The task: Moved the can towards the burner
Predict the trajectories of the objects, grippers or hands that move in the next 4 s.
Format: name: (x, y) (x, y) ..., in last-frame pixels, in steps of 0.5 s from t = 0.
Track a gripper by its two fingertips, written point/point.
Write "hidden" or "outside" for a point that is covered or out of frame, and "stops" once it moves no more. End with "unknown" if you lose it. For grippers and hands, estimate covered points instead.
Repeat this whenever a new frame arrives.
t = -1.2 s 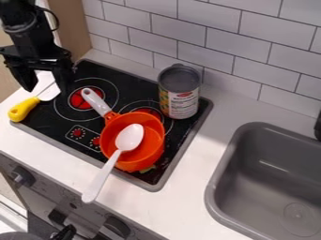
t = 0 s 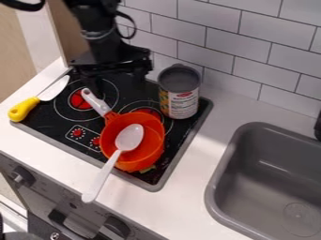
labeled can with gray lid: (179, 93) (179, 93) (179, 93) (170, 89) (156, 84) (135, 77) (119, 71) (104, 65) (99, 64)
black robot gripper: (100, 98)/(140, 94) (141, 105)/(185, 103) (166, 117)/(207, 112) (164, 113)/(198, 104) (154, 106)/(184, 94) (133, 96)/(164, 85) (115, 89)/(146, 78) (100, 83)/(130, 72) (90, 89)/(122, 79)

